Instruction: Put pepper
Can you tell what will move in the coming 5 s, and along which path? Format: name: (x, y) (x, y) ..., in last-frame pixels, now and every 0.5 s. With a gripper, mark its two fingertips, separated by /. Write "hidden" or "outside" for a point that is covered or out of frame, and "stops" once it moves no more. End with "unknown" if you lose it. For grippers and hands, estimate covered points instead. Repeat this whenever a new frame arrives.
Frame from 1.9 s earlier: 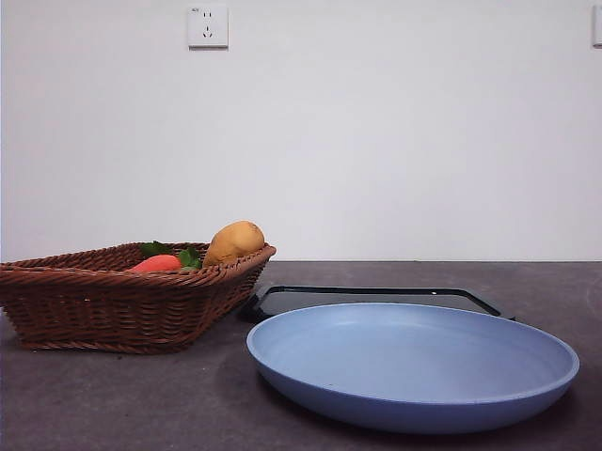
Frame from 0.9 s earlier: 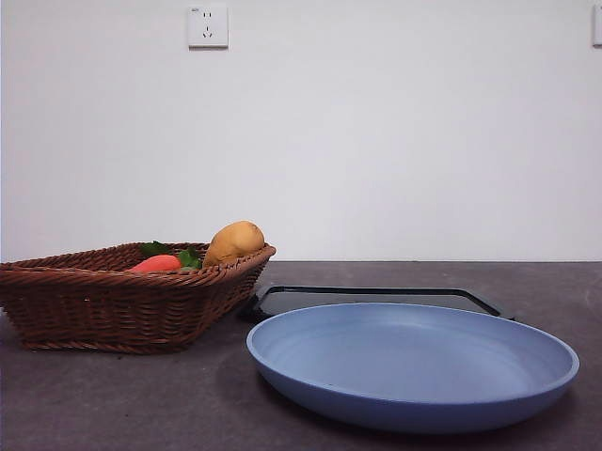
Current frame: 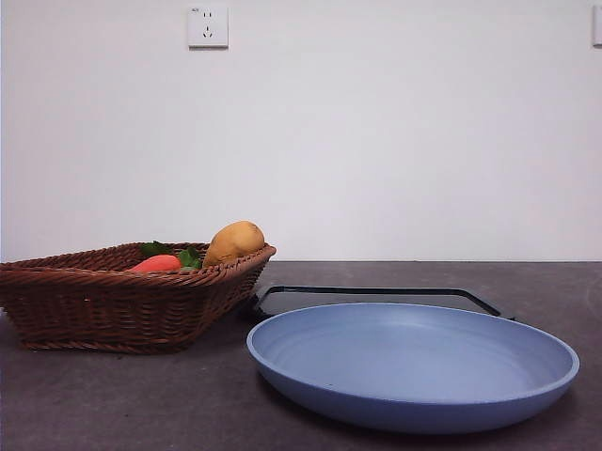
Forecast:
blue plate: (413, 366) (413, 366) (413, 366) (413, 366) (409, 351) (407, 247) (418, 182) (425, 141) (416, 153) (372, 219) (357, 220)
green pepper: hidden hidden hidden hidden hidden hidden hidden hidden hidden (230, 81) (314, 175)
left gripper: outside outside outside outside outside (37, 79)/(75, 40) (115, 202)/(151, 186) (166, 282)/(195, 279) (174, 245)/(198, 241) (245, 68)/(288, 62) (337, 171)/(375, 170)
right gripper: outside (580, 63)/(600, 80) (527, 208)/(572, 226) (494, 316)/(536, 324) (505, 334)/(518, 329) (499, 220)/(512, 216) (514, 163)/(526, 159) (523, 127)/(534, 124) (514, 142)/(525, 138) (470, 216)/(483, 214) (457, 217)/(469, 216)

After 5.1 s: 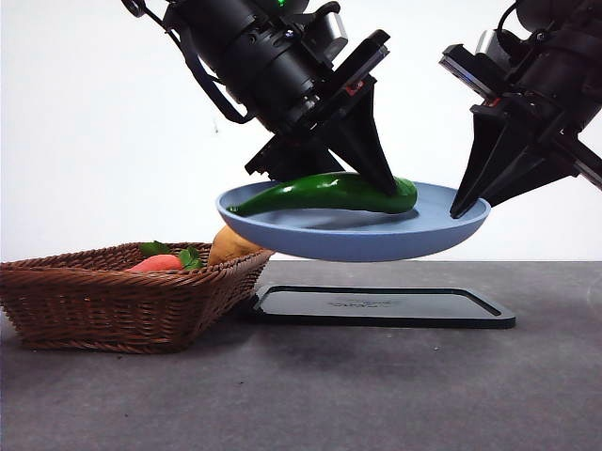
blue plate: (354, 220) (360, 215) (388, 211) (388, 270) (388, 292) stops
green pepper: (331, 195) (351, 203) (392, 203) (397, 262) (399, 284) stops
left gripper: (356, 192)/(392, 193) (371, 186)/(406, 165) outside outside outside outside outside outside outside outside outside
right gripper: (454, 217)/(467, 216) (461, 219)/(473, 218) (475, 212)/(486, 212) (468, 271)/(478, 273) (460, 290)/(477, 298) (486, 160)/(507, 171) outside outside outside outside outside

